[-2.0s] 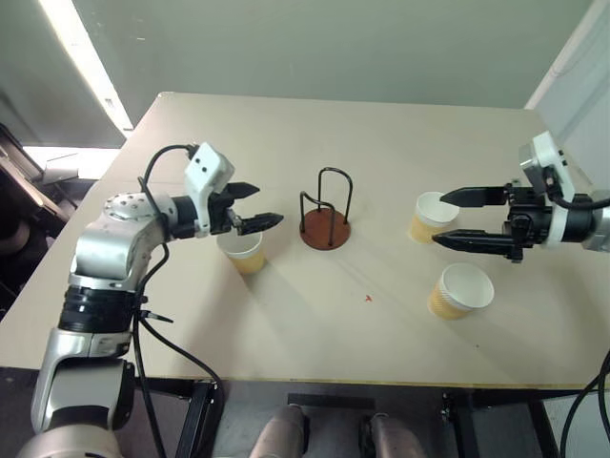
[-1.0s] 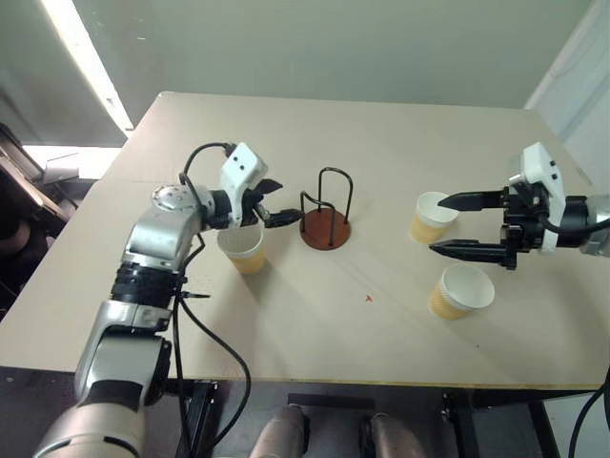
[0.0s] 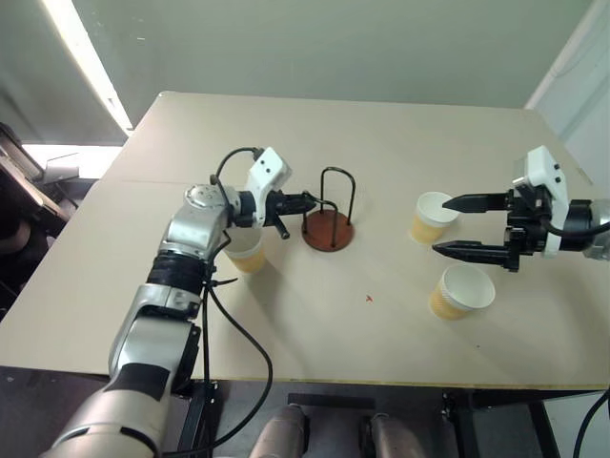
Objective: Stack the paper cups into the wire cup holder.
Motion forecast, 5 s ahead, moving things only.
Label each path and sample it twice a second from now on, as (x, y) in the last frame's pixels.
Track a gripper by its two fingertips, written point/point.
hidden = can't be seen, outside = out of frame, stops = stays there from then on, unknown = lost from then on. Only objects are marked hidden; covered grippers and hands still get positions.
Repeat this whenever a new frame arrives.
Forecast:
wire cup holder with wooden base: (329, 215) (353, 245) (373, 269) (376, 279) stops
yellow and white paper cup: (434, 217) (434, 217) (434, 217) (434, 217) (434, 217) (434, 217) (434, 217) (434, 214) (440, 168) (403, 209) (397, 235)
left gripper: (316, 199)/(316, 204) (341, 226)/(341, 231) (363, 248)/(362, 256) (360, 243)/(358, 265) (328, 185)/(333, 218) (292, 183)/(297, 220) (285, 191)/(290, 228) (283, 196)/(288, 233) (286, 202)/(288, 239) (293, 197)/(294, 234) (292, 197)/(293, 235)
right gripper: (441, 205)/(432, 247) (466, 214)/(457, 260) (482, 221)/(471, 269) (476, 218)/(466, 265) (453, 189)/(445, 237) (443, 189)/(437, 232) (434, 199)/(433, 236) (433, 218)/(428, 226) (448, 170)/(436, 186) (419, 210)/(408, 230) (410, 232)/(406, 251)

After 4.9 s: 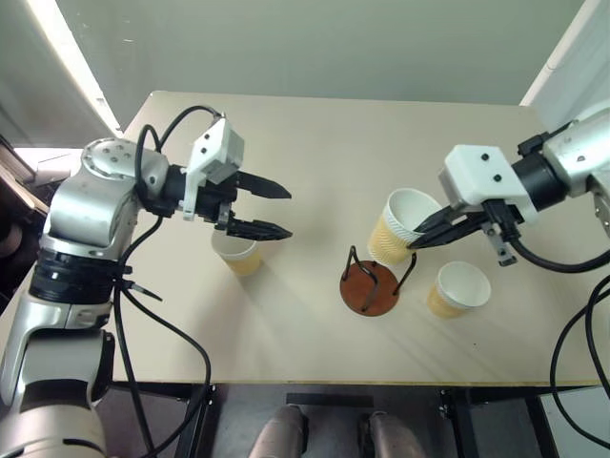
yellow and white paper cup: (404, 225) (371, 273) (374, 272) (374, 272) (374, 272) (374, 272) (374, 272) (375, 272) (380, 273) (383, 271) (377, 271)
yellow and white paper cup: (241, 246) (241, 246) (241, 246) (238, 247) (246, 243) (266, 232) (324, 214) (378, 214) (392, 237) (386, 248) (379, 262)
left gripper: (292, 197)/(293, 235) (292, 197)/(293, 235) (271, 221)/(270, 261) (254, 232)/(252, 270) (255, 240)/(255, 270) (269, 243)/(273, 253) (323, 222)/(327, 235) (372, 218)/(375, 234) (386, 241)/(387, 257) (383, 239)/(379, 259) (378, 187)/(363, 232)
right gripper: (414, 230)/(406, 247) (396, 240)/(407, 265) (400, 188)/(407, 230) (410, 187)/(418, 229) (418, 187)/(427, 232) (432, 193)/(440, 240) (451, 185)/(457, 233) (472, 177)/(473, 226) (484, 175)/(480, 226) (484, 186)/(479, 236) (478, 225)/(472, 269)

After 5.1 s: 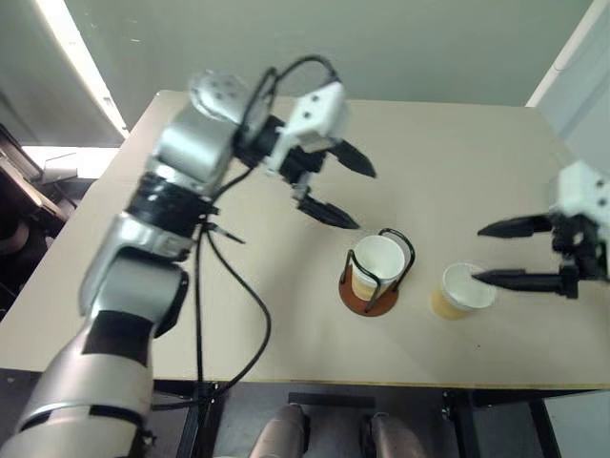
yellow and white paper cup: (461, 290) (461, 290) (461, 290) (461, 290) (459, 280) (428, 192) (406, 197) (392, 228) (379, 250) (378, 254) (376, 259)
left gripper: (376, 177)/(360, 227) (327, 192)/(319, 245) (309, 193)/(306, 244) (298, 196)/(295, 246) (287, 195)/(285, 246) (284, 203)/(279, 253) (286, 205)/(280, 255) (288, 205)/(282, 255) (285, 202)/(282, 249) (262, 185)/(274, 223) (239, 169)/(266, 197)
right gripper: (477, 233)/(471, 276) (474, 265)/(472, 306) (466, 275)/(467, 322) (455, 286)/(459, 320) (461, 286)/(454, 303) (443, 201)/(427, 221) (421, 203)/(410, 225) (402, 232)/(400, 252) (388, 244)/(394, 264) (426, 202)/(415, 218) (464, 161)/(436, 172)

